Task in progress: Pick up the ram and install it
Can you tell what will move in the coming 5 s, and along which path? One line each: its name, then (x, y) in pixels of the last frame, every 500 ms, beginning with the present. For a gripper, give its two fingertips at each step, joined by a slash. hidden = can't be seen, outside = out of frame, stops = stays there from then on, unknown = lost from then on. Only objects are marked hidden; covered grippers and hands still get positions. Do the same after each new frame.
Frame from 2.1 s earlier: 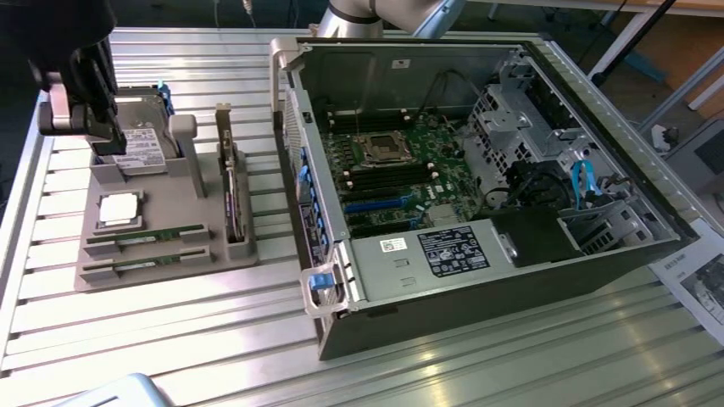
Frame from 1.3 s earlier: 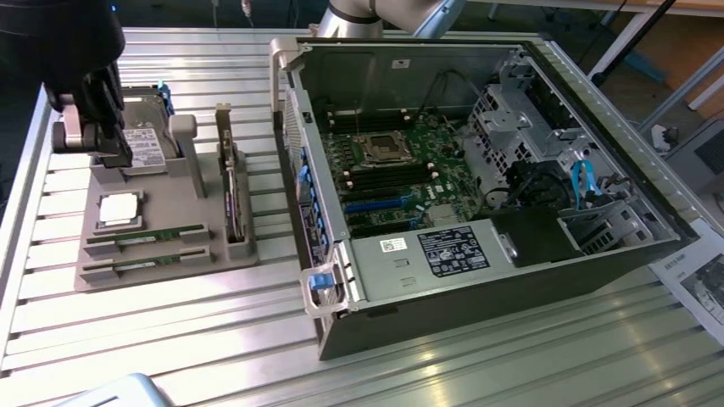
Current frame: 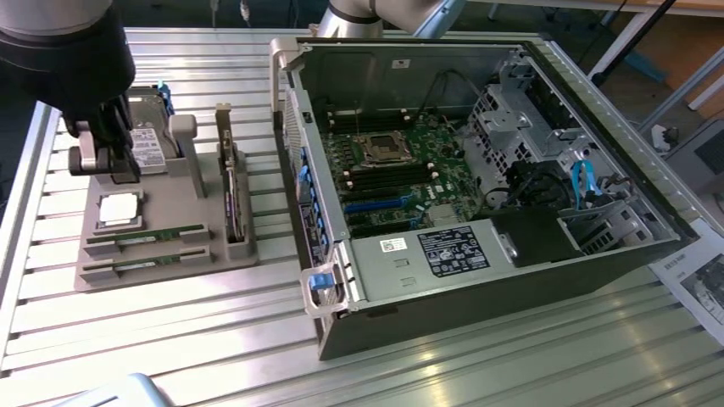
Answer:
black two-finger gripper: (126, 182)/(127, 171) (128, 186)/(129, 175) (130, 189)/(131, 179) (132, 193)/(133, 183) (134, 197)/(135, 187) (135, 200)/(136, 189) (136, 203)/(137, 192) (137, 206)/(138, 195) (136, 210)/(137, 198) (135, 213)/(137, 202) (134, 215)/(135, 204)

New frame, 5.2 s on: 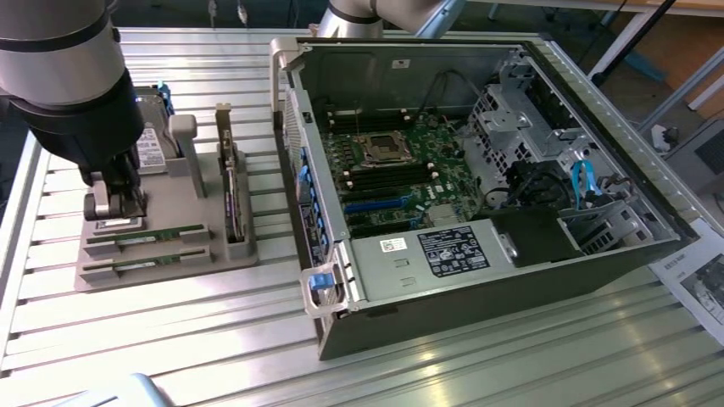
black two-finger gripper: (134, 216)/(135, 205) (136, 220)/(137, 209) (138, 224)/(139, 213) (140, 228)/(141, 218) (142, 232)/(143, 222) (144, 235)/(145, 225) (145, 237)/(146, 227) (147, 239)/(148, 229) (148, 241)/(149, 231) stops

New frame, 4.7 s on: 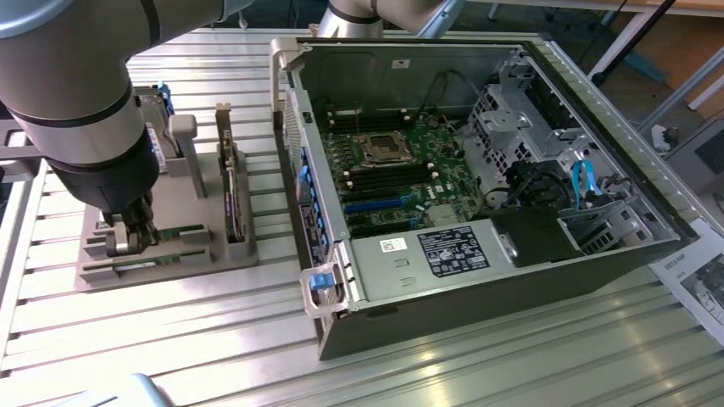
black two-finger gripper: (148, 244)/(149, 234) (147, 247)/(149, 237) (147, 250)/(149, 240) (148, 252)/(149, 242) (148, 254)/(149, 244) (148, 256)/(149, 245) (148, 257)/(149, 247) stops

